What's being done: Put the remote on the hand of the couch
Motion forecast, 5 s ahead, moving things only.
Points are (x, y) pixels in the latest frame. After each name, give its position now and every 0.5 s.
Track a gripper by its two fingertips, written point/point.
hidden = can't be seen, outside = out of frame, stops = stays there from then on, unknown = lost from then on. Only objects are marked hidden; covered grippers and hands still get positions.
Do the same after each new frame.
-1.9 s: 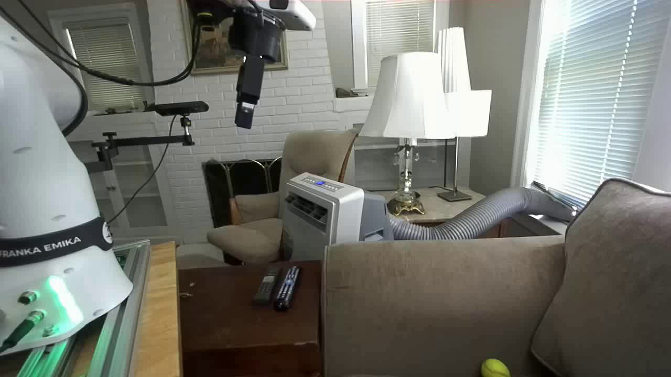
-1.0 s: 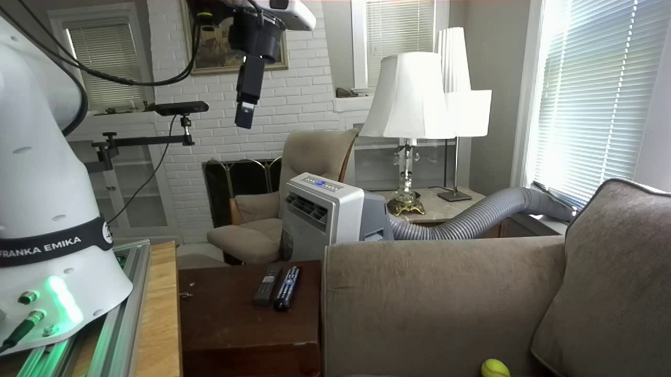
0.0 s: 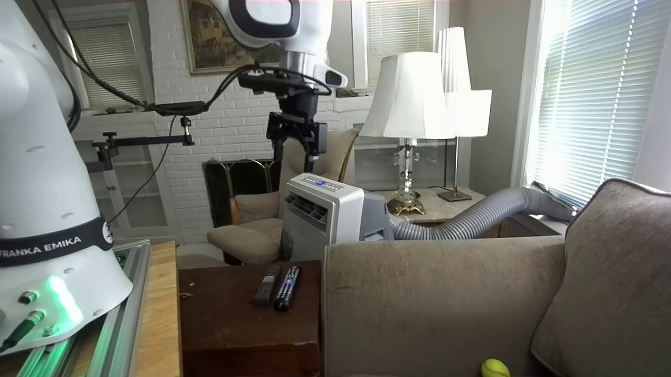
gripper: (308, 172)/(280, 162) (293, 204)/(262, 192) (282, 215)/(254, 200) (287, 215)/(258, 201) (294, 225)/(266, 219) (296, 236)/(268, 234) (307, 259)/(280, 258) (311, 263)/(286, 262) (310, 275)/(284, 274) (308, 279)/(283, 278) (292, 283)/(266, 281)

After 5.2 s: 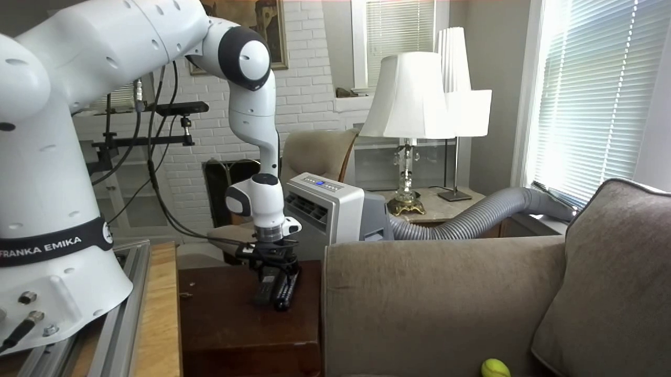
black remote control: (287, 288) (287, 288) (287, 288) (287, 288) (287, 288) (287, 288) (288, 288) (288, 288) (288, 285) (289, 279) (295, 256)
gripper: (289, 284)/(263, 280) (304, 271)/(280, 267) (300, 278)/(275, 275) (294, 289)/(269, 286) (299, 283)/(276, 279) (300, 286)/(277, 283) (303, 283)/(280, 280) (303, 286)/(288, 284) (302, 286)/(289, 284) (302, 277)/(289, 276) (306, 256)/(293, 256)

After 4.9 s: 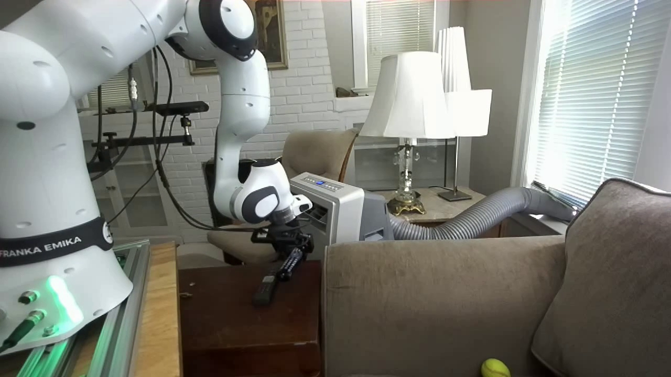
black remote control: (292, 261) (309, 225) (327, 221) (345, 218) (363, 216) (370, 229) (372, 235) (369, 235) (369, 235) (376, 237) (384, 237)
gripper: (305, 260)/(291, 259) (320, 228)/(307, 229) (333, 216)/(320, 216) (356, 211)/(342, 211) (375, 220)/(362, 218) (381, 237)/(373, 230) (383, 245)/(379, 236) (376, 243)/(372, 233) (379, 244)/(376, 234) (383, 246)/(380, 236) (390, 244)/(387, 234)

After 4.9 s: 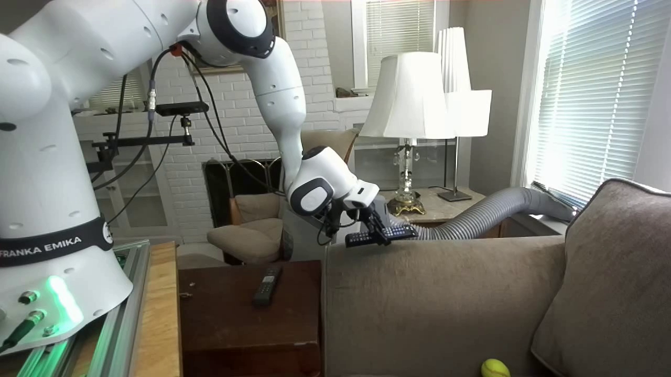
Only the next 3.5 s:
black remote control: (382, 236) (389, 239) (394, 245) stops
gripper: (388, 244)/(385, 234) (397, 248)/(394, 237) (401, 253)/(397, 239) (400, 238)/(392, 221) (396, 209)/(385, 197) (368, 194)/(352, 185) (351, 193)/(330, 186) (343, 194)/(319, 190)

